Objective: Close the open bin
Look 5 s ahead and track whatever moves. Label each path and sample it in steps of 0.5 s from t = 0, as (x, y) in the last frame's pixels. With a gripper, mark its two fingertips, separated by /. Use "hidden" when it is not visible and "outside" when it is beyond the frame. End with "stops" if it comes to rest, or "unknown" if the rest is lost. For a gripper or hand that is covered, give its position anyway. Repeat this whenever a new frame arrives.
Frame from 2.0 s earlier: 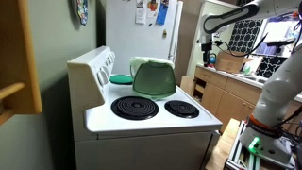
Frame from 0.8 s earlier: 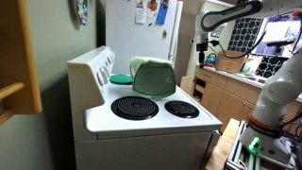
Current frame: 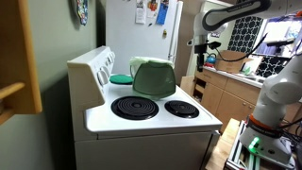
gripper: (199, 71)/(201, 72) (196, 70)/(198, 72) (190, 73)/(188, 75) (191, 75)/(190, 77) (187, 74)/(187, 76) (183, 76)/(182, 78) (178, 79)/(179, 81) (174, 79)/(177, 82) (176, 77)/(178, 80) (179, 79)/(181, 82) (177, 80)/(179, 83)

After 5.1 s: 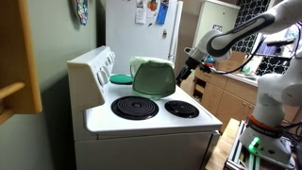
white bin with green lid: (153, 77) (153, 78) (152, 78) (151, 77) (150, 75) (149, 73) (147, 71) (145, 69) (143, 68) (142, 66) (142, 65)
gripper: (177, 80)/(178, 84) (174, 84)/(174, 85) (173, 83)/(173, 84) (172, 81)/(172, 81) (171, 79)/(171, 79) (171, 79)/(171, 78) (168, 72)/(168, 71) (166, 68)/(165, 66) (163, 63)/(162, 61) (161, 61)/(160, 58) (161, 61)/(160, 58)

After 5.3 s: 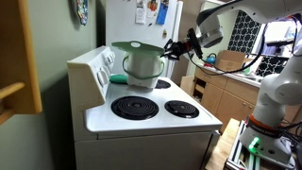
white bin with green lid: (142, 64) (140, 62) (139, 59) (139, 57) (139, 56) (139, 56) (140, 58) (142, 62) (145, 66) (145, 69) (145, 70)
gripper: (161, 57)/(160, 55) (159, 54)/(157, 52) (156, 50)/(155, 48) (155, 49)/(154, 48) (154, 52)/(153, 51) (153, 52)/(153, 51) (153, 52)/(153, 52) (153, 54)/(153, 55) (154, 56)/(153, 56) (158, 60)/(156, 62) (163, 59)/(160, 61)

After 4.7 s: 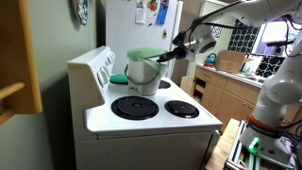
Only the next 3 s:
gripper: (160, 60)/(157, 62) (165, 59)/(162, 60) (173, 59)/(168, 58) (179, 54)/(172, 51) (187, 52)/(177, 47) (190, 50)/(178, 44) (190, 50)/(178, 44)

